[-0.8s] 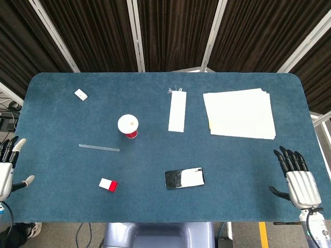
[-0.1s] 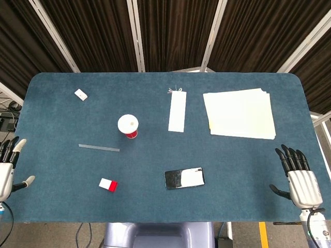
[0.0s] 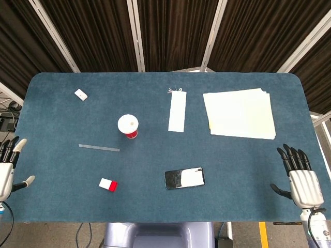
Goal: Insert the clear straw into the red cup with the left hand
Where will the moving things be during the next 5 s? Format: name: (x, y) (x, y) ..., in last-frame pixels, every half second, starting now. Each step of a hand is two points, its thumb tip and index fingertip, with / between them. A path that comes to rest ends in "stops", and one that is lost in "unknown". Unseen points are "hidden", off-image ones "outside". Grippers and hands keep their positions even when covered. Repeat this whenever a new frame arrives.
clear straw: (99, 148) (99, 148) (99, 148) (99, 148) (99, 148) (99, 148) (99, 148) (100, 148) (105, 141) (118, 121) (126, 115)
left hand: (34, 177)/(26, 139) (35, 178)/(27, 141) (49, 165)/(49, 153) (70, 149)/(71, 144) (88, 149)/(89, 144) (98, 149)/(99, 145) (100, 150)/(101, 147) (102, 149)/(103, 147) (108, 143)/(108, 140) (120, 123)/(120, 119) (127, 117)/(127, 112)

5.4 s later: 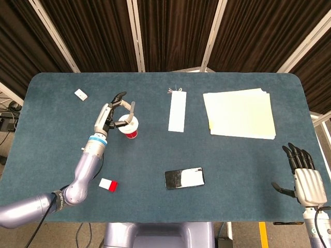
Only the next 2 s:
clear straw: (131, 113) (133, 115) (133, 117) (133, 121) (132, 125)

